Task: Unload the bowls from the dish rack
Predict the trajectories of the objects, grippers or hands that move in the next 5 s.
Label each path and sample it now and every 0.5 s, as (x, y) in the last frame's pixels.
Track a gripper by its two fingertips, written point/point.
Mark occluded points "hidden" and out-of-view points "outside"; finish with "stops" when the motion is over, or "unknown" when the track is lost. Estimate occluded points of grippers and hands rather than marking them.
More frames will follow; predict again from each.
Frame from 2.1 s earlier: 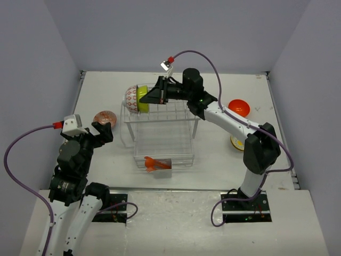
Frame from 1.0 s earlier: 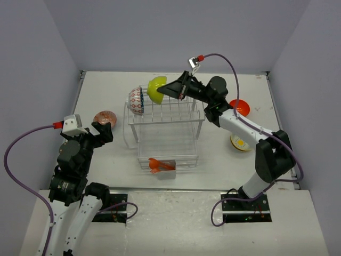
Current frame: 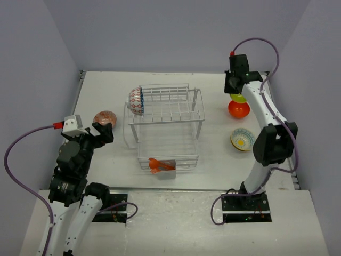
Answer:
lime green bowl: (239, 94) (241, 100) (241, 105) stops
robot's right gripper: (230, 91)/(230, 91) (232, 100)/(233, 100) (233, 106)/(233, 106) (231, 107)/(234, 107) (227, 106)/(232, 105) (206, 90)/(223, 88) (143, 103)/(153, 101) (132, 102)/(140, 100) (130, 104)/(132, 104) (132, 103)/(133, 103) (134, 101)/(134, 101)

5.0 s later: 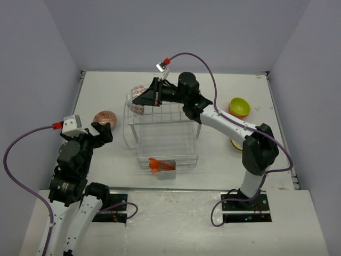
red-and-white patterned bowl with blue inside: (137, 100) (143, 89) (172, 135) (169, 161) (155, 159) (143, 150) (133, 145) (124, 137) (112, 118) (96, 100) (104, 116)
robot's left gripper: (88, 128)/(108, 123) (86, 129)/(107, 123) (94, 88)/(115, 92) (129, 131)/(142, 137) (134, 142)/(145, 149) (133, 140)/(137, 142) (130, 138)/(131, 138) (113, 137)/(114, 137) (98, 119)/(100, 119) (85, 106)/(86, 106) (95, 121)/(96, 120)
robot's right gripper: (134, 101)/(134, 102) (139, 95)/(139, 94) (172, 152)/(172, 151) (171, 178)/(171, 177) (159, 173)/(159, 171) (144, 163)/(143, 162) (138, 158)/(137, 157) (134, 159)/(131, 136) (151, 150)/(162, 125) (185, 160)/(198, 135) (191, 165)/(203, 141)

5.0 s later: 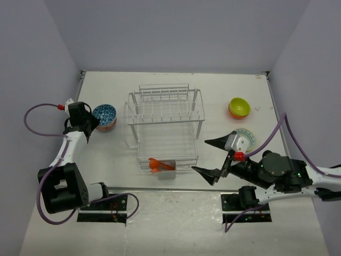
robot's left gripper: (95, 121)/(96, 121) (93, 123)/(94, 122) (95, 124)/(95, 124) (95, 127)/(97, 124) (92, 122)/(95, 119) (94, 123)/(95, 122) (94, 127)/(98, 123) (80, 119)/(96, 107) (66, 134)/(88, 125) (67, 141)/(90, 134) (69, 141)/(92, 134)
robot's right gripper: (191, 165)/(203, 141) (192, 167)/(203, 143) (193, 167)/(204, 143) (194, 168)/(205, 144) (194, 168)/(205, 145) (194, 168)/(205, 145) (194, 168)/(205, 144) (198, 138)/(218, 126) (246, 122)/(268, 122) (249, 134)/(271, 134) (248, 133)/(270, 134)

